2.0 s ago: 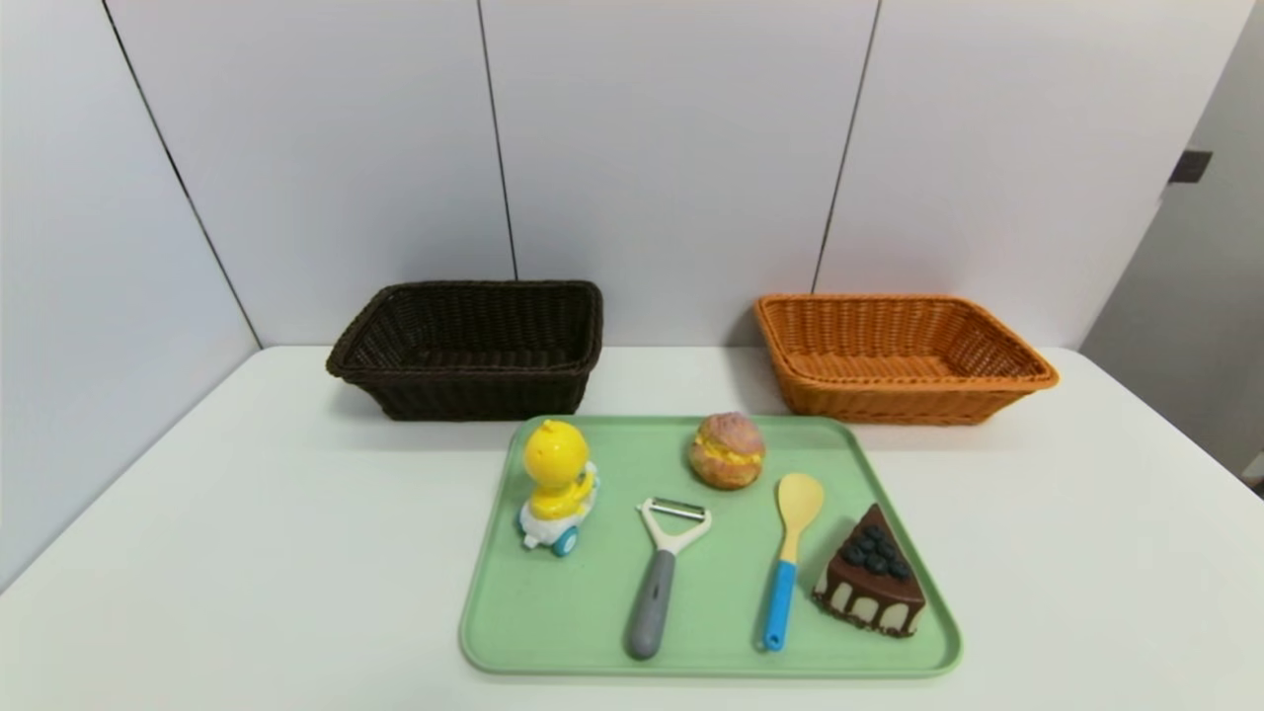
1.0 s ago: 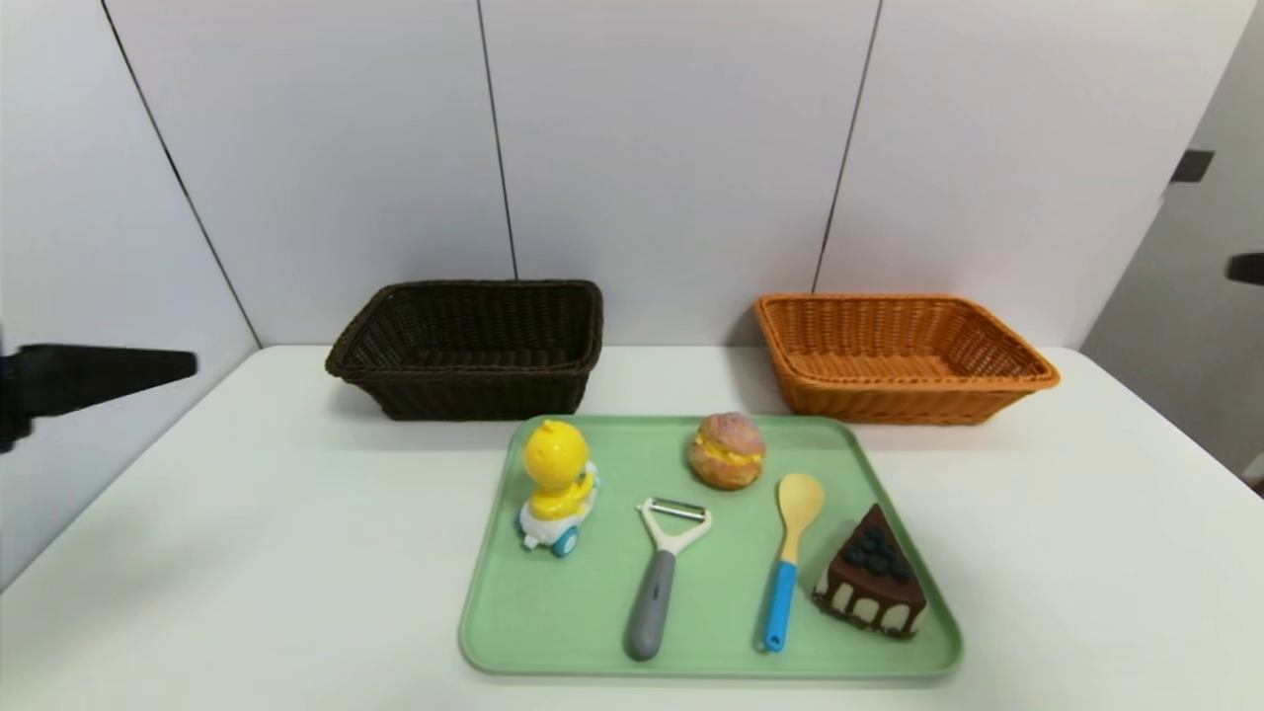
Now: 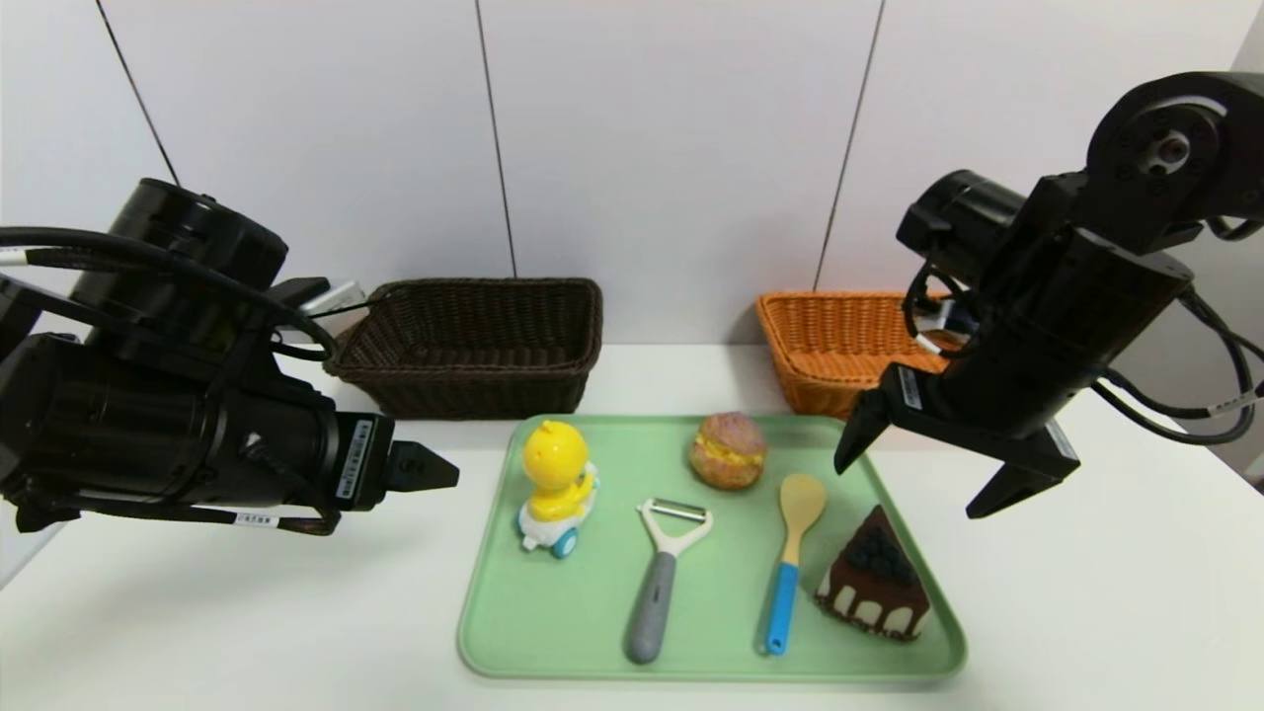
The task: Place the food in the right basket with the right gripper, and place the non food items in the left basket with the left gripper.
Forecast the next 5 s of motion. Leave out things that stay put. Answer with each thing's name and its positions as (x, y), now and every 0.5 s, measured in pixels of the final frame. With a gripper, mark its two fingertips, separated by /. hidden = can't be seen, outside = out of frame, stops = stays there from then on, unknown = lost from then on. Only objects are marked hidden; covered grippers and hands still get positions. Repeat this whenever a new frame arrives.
chocolate cake slice: (871, 577) (871, 577) (871, 577) (871, 577) (874, 577) (884, 550) (893, 405) (888, 262) (864, 280) (843, 319) (830, 337)
robot's left gripper: (341, 466)/(449, 474) (345, 488)/(452, 499) (344, 485)/(451, 493) (343, 485)/(451, 493) (334, 489)/(443, 496) (323, 487)/(435, 489) (323, 487)/(434, 488) (311, 482)/(424, 483) (317, 472)/(428, 475) (321, 473)/(432, 476) (329, 473)/(439, 476)
robot's right gripper: (850, 470)/(976, 508) (829, 525)/(962, 564) (822, 542)/(952, 579) (814, 554)/(942, 591) (844, 571)/(905, 588) (868, 562)/(921, 578) (875, 394)/(918, 419) (894, 221)/(918, 249) (870, 252)/(888, 277) (844, 308)/(861, 330) (840, 312)/(863, 341)

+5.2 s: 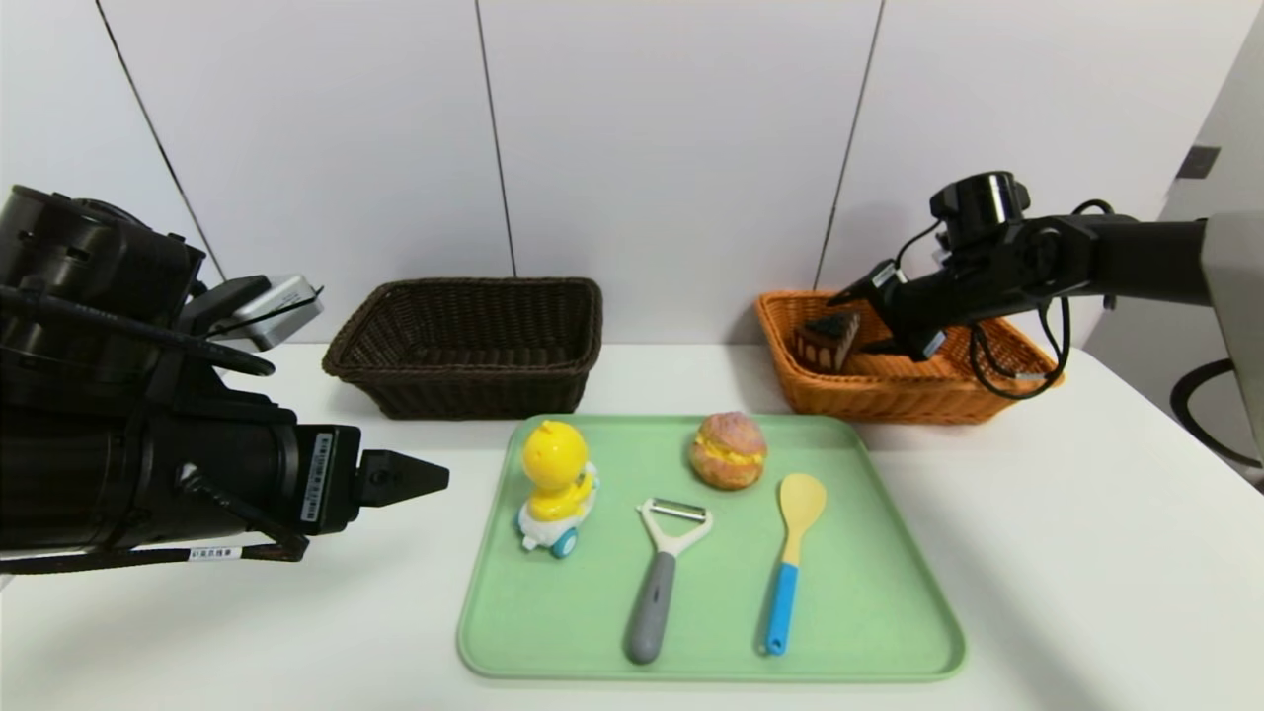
robot's left gripper: (330, 473)/(440, 476) (330, 476)/(440, 479) (368, 466)/(474, 474) (424, 521)/(523, 550) (444, 523)/(537, 555) (420, 526)/(514, 570) (422, 521)/(514, 576) (428, 516)/(521, 564) (474, 463)/(565, 500) (495, 474)/(585, 513) (520, 466)/(609, 502)
robot's right gripper: (839, 306)/(869, 344) (848, 257)/(882, 315) (873, 221)/(918, 291) (912, 214)/(992, 267) (890, 256)/(979, 270) (894, 301)/(987, 293) (859, 363)/(953, 347) (859, 401)/(954, 384) (860, 409)/(955, 394) stops

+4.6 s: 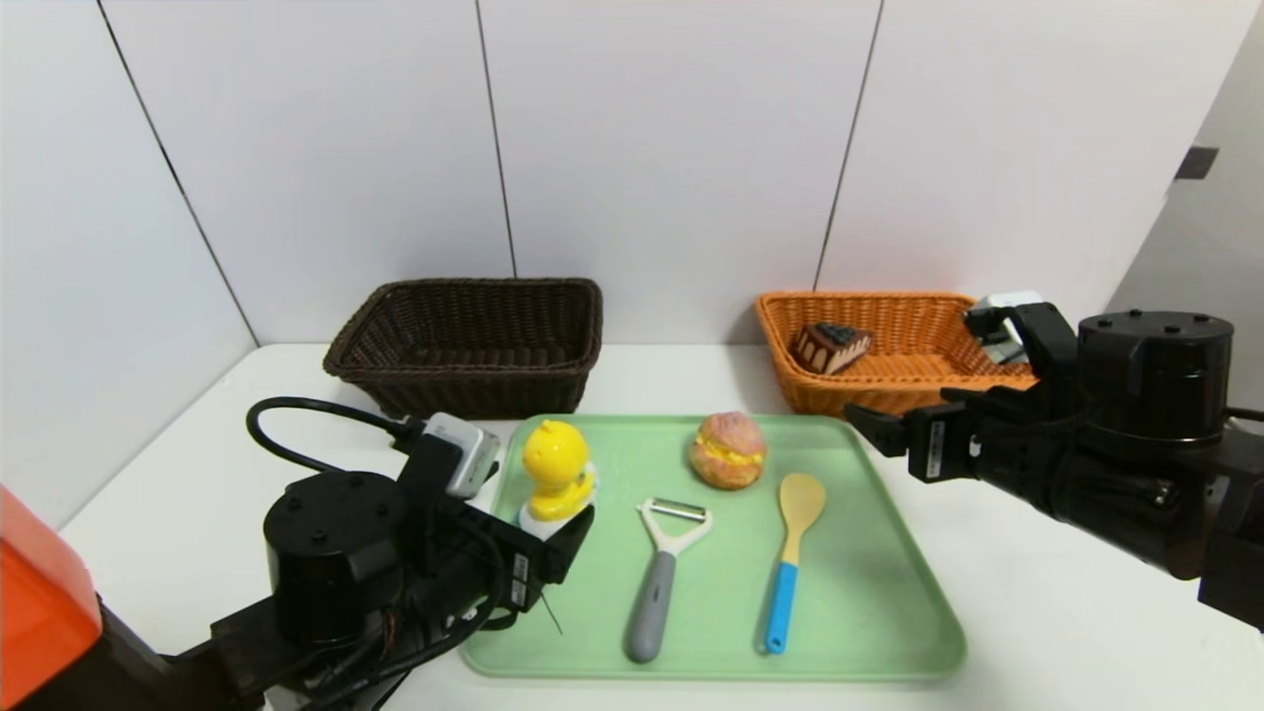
yellow duck toy: (559, 486) (559, 486) (559, 486) (559, 486) (559, 486) (559, 486) (559, 486) (559, 488) (564, 423) (570, 353) (526, 273)
robot's left gripper: (498, 474)/(588, 513) (524, 467)/(612, 501) (531, 475)/(617, 507) (537, 475)/(622, 506) (539, 476)/(622, 507) (544, 469)/(627, 498) (549, 470)/(621, 495) (564, 475)/(602, 489) (569, 474)/(606, 488) (590, 424)/(631, 438) (566, 278)/(613, 281)
robot's right gripper: (858, 413)/(952, 398) (856, 416)/(950, 400) (854, 416)/(947, 401) (851, 414)/(943, 399) (848, 416)/(941, 400) (844, 421)/(936, 404) (844, 422)/(935, 405) (842, 424)/(933, 407) (842, 426)/(933, 410) (841, 423)/(931, 407) (834, 415)/(923, 401)

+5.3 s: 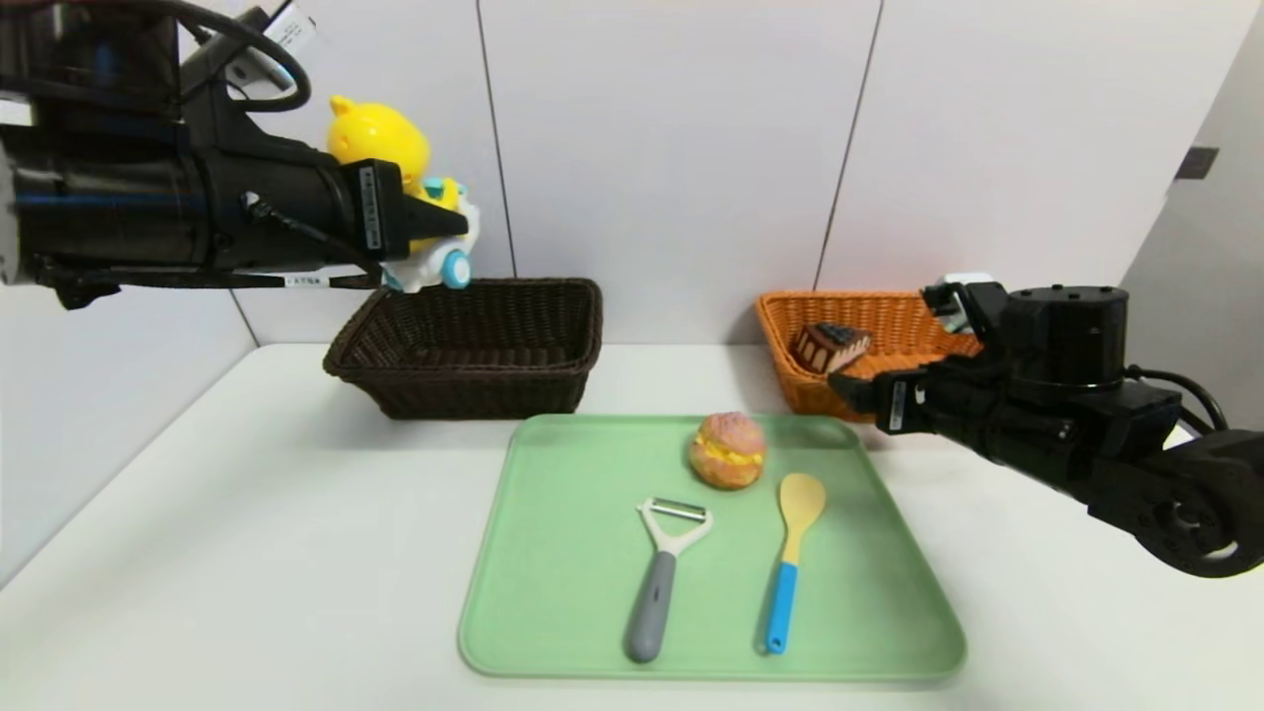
yellow duck toy: (405, 200) (399, 229) (421, 265) (427, 274) (429, 298) (431, 306) (434, 315) (438, 326) stops
robot's left gripper: (431, 229)/(471, 223) (400, 249)/(435, 245) (417, 281)/(450, 280) (425, 289)/(456, 288) (423, 312)/(453, 313) (426, 323)/(455, 323) (428, 331)/(458, 331) (417, 333)/(469, 332) (391, 272)/(464, 267) (333, 329)/(429, 325) (291, 376)/(395, 378)
robot's right gripper: (840, 383)/(928, 374) (851, 368)/(937, 370) (866, 354)/(960, 365) (904, 407)/(1013, 423) (894, 415)/(999, 442) (895, 414)/(1000, 441) (892, 418)/(997, 442) (891, 419)/(996, 444) (851, 407)/(958, 436) (744, 430)/(854, 452) (696, 437)/(793, 452)

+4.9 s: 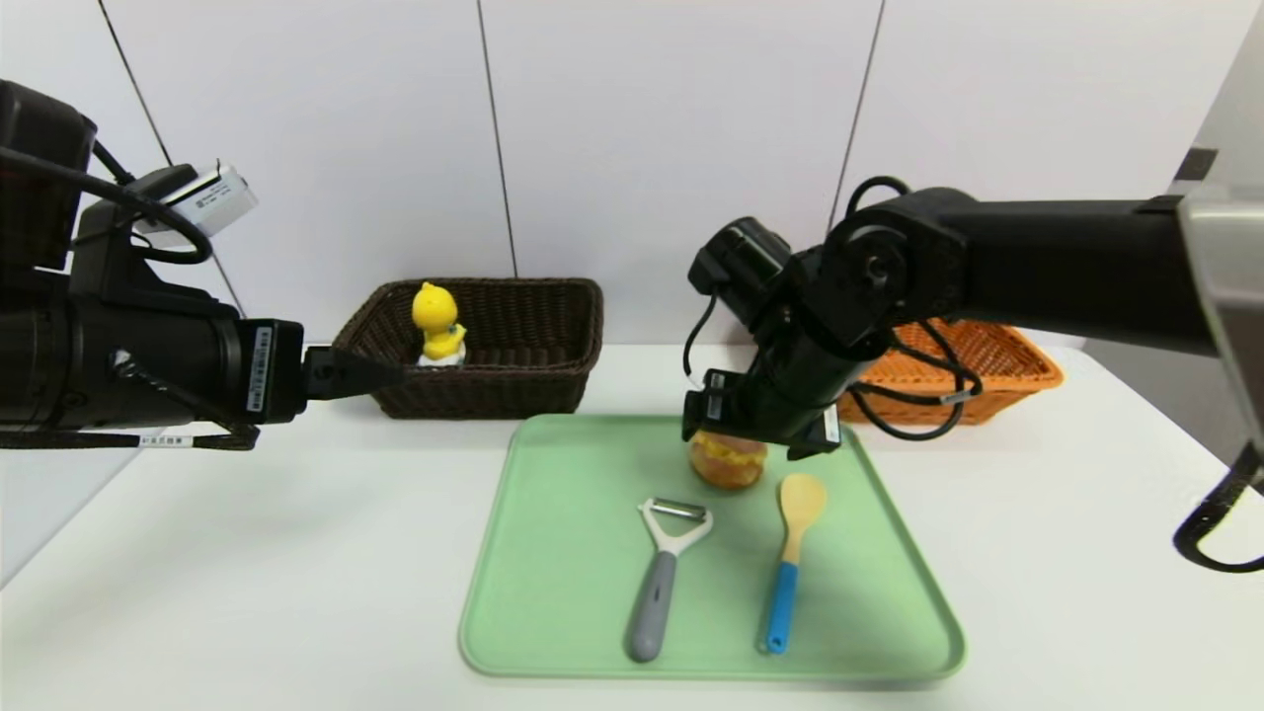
cream puff: (727, 450) (727, 450) (727, 450) (739, 379) (751, 308) (875, 237) (940, 298) (921, 347) (914, 354) stops
robot's left gripper: (292, 372)/(396, 374) (285, 391)/(392, 395) (284, 398)/(390, 403) (287, 389)/(393, 394) (280, 383)/(389, 388) (299, 370)/(404, 375) (309, 369)/(413, 376) (310, 370)/(414, 377) (310, 371)/(414, 377) (309, 387)/(414, 395) (328, 424)/(431, 443)
robot's right gripper: (699, 434)/(798, 451) (679, 449)/(768, 461) (692, 455)/(757, 462) (705, 439)/(748, 444) (718, 307)/(762, 321) (873, 215)/(915, 231) (921, 305)/(961, 315) (899, 343)/(955, 356) (899, 318)/(972, 335) (878, 286)/(974, 306) (803, 456)/(927, 495)

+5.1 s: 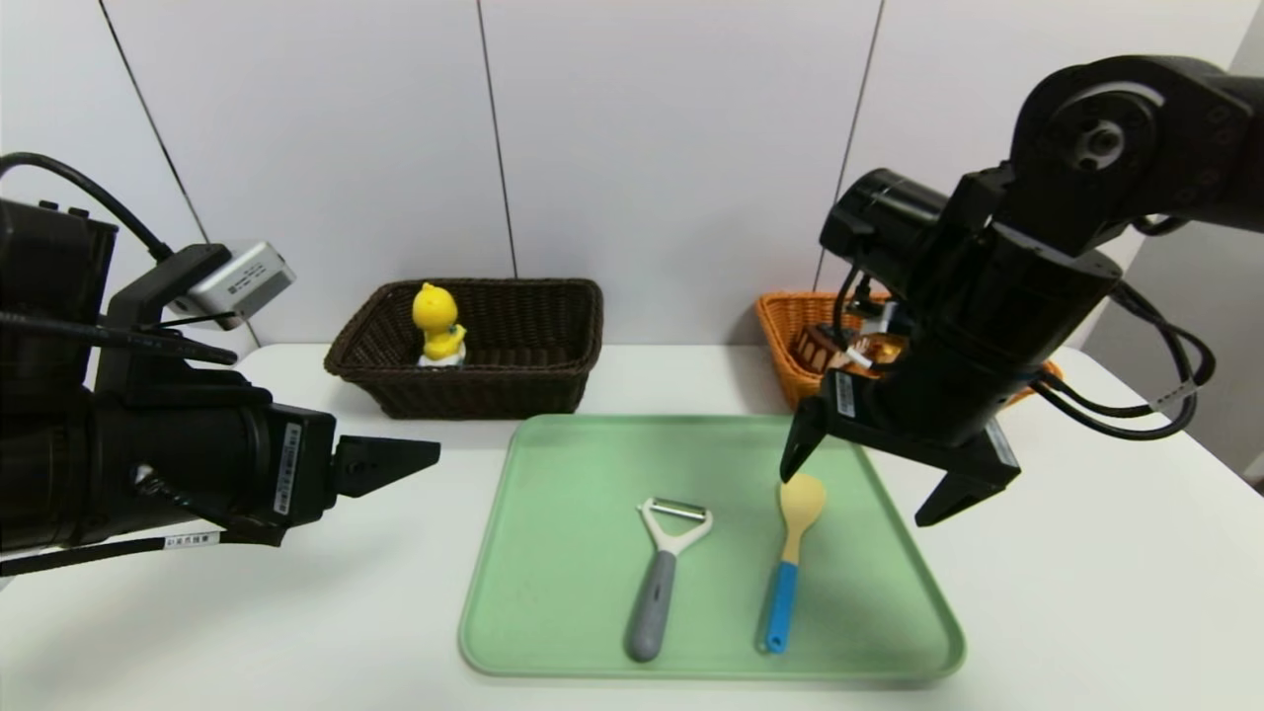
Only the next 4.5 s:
wooden spoon with blue handle: (790, 559) (790, 559) (790, 559) (790, 559) (790, 559) (790, 559) (796, 560) (777, 491) (739, 373) (631, 231)
robot's right gripper: (793, 484)/(922, 521) (755, 543)/(885, 585) (754, 558)/(879, 595) (751, 563)/(873, 600) (745, 562)/(864, 599) (768, 573)/(835, 595) (797, 583)/(806, 586) (800, 556)/(810, 559) (728, 390)/(736, 393) (620, 262)/(627, 263)

